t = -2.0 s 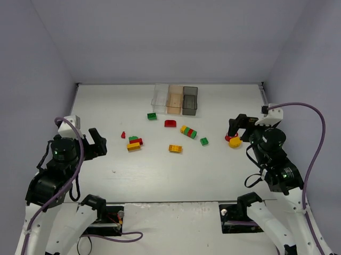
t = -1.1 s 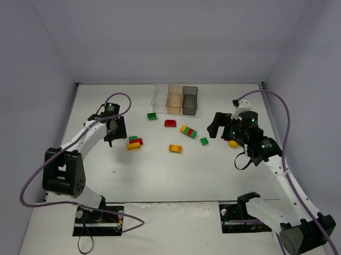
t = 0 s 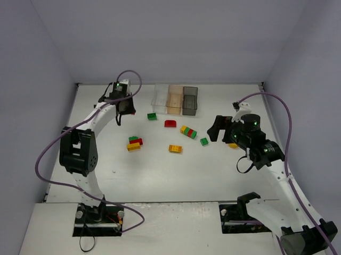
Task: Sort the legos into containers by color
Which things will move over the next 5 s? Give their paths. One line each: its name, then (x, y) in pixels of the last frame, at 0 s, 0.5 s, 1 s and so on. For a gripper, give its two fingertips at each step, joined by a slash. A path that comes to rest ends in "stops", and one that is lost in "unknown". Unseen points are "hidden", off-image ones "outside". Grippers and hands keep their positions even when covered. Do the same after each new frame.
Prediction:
small red lego piece: (133, 113) hidden (159, 106) hidden hidden hidden hidden (159, 106) (159, 107) (159, 108) hidden
rounded red lego brick: (170, 123) (170, 123) (170, 123) (170, 123) (170, 123) (170, 124) (170, 124) hidden hidden (155, 102) (158, 100)
robot's left gripper: (134, 112)/(135, 112) (158, 90)/(159, 90) (155, 97)/(164, 97) (165, 107)/(175, 109) (167, 123)/(179, 124) (166, 123)/(179, 123) (167, 125)/(175, 125) (158, 92)/(167, 92) (153, 97)/(161, 97) (152, 97)/(164, 97) (145, 108)/(158, 108)
robot's right gripper: (208, 132)/(226, 132) (210, 132)/(228, 132) (211, 134)/(229, 134) (211, 135)/(229, 135) (212, 136)/(230, 136) (213, 136)/(231, 137) stops

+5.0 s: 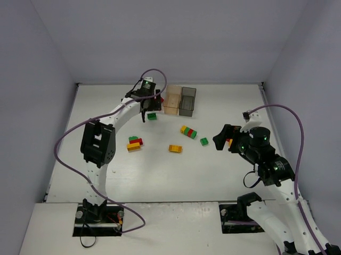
green lego brick: (152, 116) (152, 116) hidden hidden (172, 105) (172, 105) (172, 105) (172, 105) hidden (172, 105) hidden
robot's left gripper: (145, 109)/(158, 108) (147, 117)/(159, 116) (148, 119)/(153, 118) (165, 89)/(172, 89) (167, 99)/(178, 100) (181, 114)/(191, 119) (202, 136)/(210, 144) (202, 140)/(208, 146) (200, 136)/(203, 138) (173, 93)/(177, 94) (169, 104)/(177, 105)

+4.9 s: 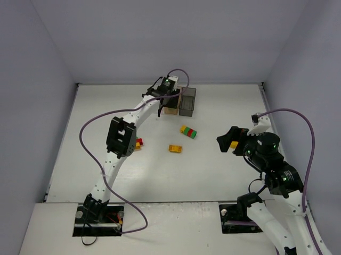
yellow lego brick: (175, 149) (175, 149) hidden hidden hidden hidden hidden (184, 108) stops
robot's left gripper: (170, 104)/(176, 105) (161, 105)/(175, 107) (175, 140)/(191, 144) (172, 147)/(183, 149) (181, 122)/(190, 123) (181, 97)/(190, 100) (183, 96)/(192, 99) (177, 98)/(189, 102) (131, 111)/(146, 111) (125, 144)/(140, 141) (128, 147)/(142, 143)
robot's right gripper: (218, 138)/(235, 139) (218, 138)/(235, 139) (217, 139)/(234, 140) (217, 139)/(234, 140) (217, 139)/(235, 140) (216, 140)/(234, 140) (214, 140)/(232, 141) (213, 141)/(231, 141) (209, 141)/(226, 141) (206, 141)/(222, 140) (206, 142)/(222, 141)

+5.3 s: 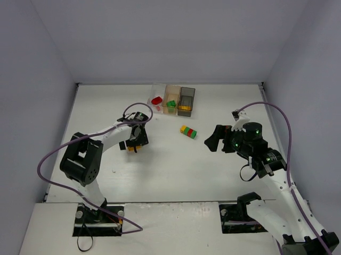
long yellow lego brick: (134, 147) (134, 147) (146, 140) (163, 142) (170, 145) (172, 145) (173, 144) (173, 144) (173, 144) (175, 137) (181, 115)
long red lego brick: hidden hidden (159, 134) (168, 141) (174, 145) (176, 145) (177, 144) (178, 144) (185, 138) (195, 132) (205, 132)
flat green lego piece: hidden hidden (158, 128) (168, 136) (176, 140) (179, 140) hidden hidden hidden (196, 127) (206, 128)
robot's left gripper: (129, 148)/(142, 145) (131, 148)/(141, 146) (142, 138)/(153, 140) (161, 137)/(169, 146) (168, 139)/(173, 149) (170, 137)/(175, 148) (172, 136)/(177, 147) (172, 137)/(177, 147) (174, 136)/(179, 147) (171, 139)/(176, 149) (179, 103)/(187, 110)
robot's right gripper: (205, 142)/(221, 142) (205, 142)/(221, 142) (199, 138)/(211, 138) (183, 130)/(194, 130) (175, 135)/(185, 135) (172, 137)/(182, 137) (172, 140)/(181, 140) (174, 140)/(177, 140) (177, 139)/(180, 139) (192, 128)/(196, 128) (205, 128)/(209, 128)

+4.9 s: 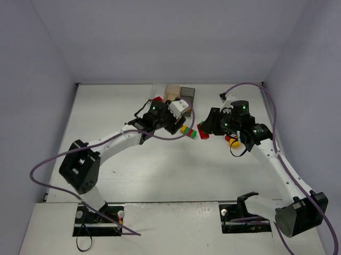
long yellow lego brick: (178, 120) (191, 98) (189, 98) (189, 99) (189, 99) (187, 101) (186, 103) (186, 103) (186, 103) hidden hidden
long red lego brick: (203, 131) (212, 136) (213, 138) (213, 138) (213, 138) (209, 133) (202, 124) (192, 111) (188, 107) stops
flat green lego piece: (204, 126) (212, 131) (213, 132) (213, 132) (214, 132) (210, 128) (204, 119) (196, 106) (193, 102) stops
robot's left gripper: (176, 116)/(183, 124) (184, 93)/(192, 98) (180, 95)/(188, 100) (182, 97)/(190, 103) (182, 97)/(191, 104) (178, 105)/(187, 112) (179, 110)/(186, 119) (183, 116)/(188, 124) (188, 111)/(192, 118) (191, 106)/(194, 113) (193, 107)/(194, 109)
robot's right gripper: (200, 128)/(205, 129) (210, 133)/(214, 134) (210, 135)/(215, 135) (210, 135)/(215, 135) (210, 135)/(215, 135) (208, 133)/(213, 133) (199, 121)/(203, 120) (190, 107)/(193, 106) (187, 103)/(189, 102) stops

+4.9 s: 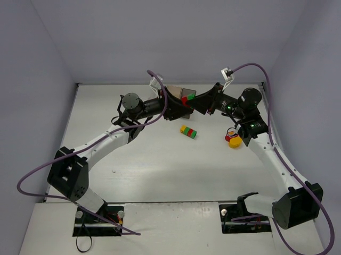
long red lego brick: (187, 105) (187, 104) (187, 104) (187, 104) (185, 104) (184, 104) (183, 104) (173, 104) (158, 86) hidden (157, 99)
flat green lego piece: (192, 101) (192, 101) (193, 102) (193, 102) (191, 103) (190, 103) (191, 103) (202, 101) (203, 106) (204, 109) (203, 105)
robot's left gripper: (193, 107)/(194, 109) (193, 107)/(194, 109) (193, 108)/(193, 110) (192, 109)/(193, 111) (191, 109)/(191, 111) (191, 110)/(191, 112) (190, 110)/(190, 112) (178, 110)/(178, 111) (152, 83)/(156, 84) (152, 98)/(156, 99) (151, 94)/(159, 95)
robot's right gripper: (186, 102)/(187, 101) (185, 103)/(189, 100) (187, 103)/(192, 99) (188, 103)/(191, 101) (190, 103)/(193, 101) (189, 104)/(192, 102) (190, 105)/(192, 102) (202, 102)/(203, 100) (203, 106)/(205, 104) stops

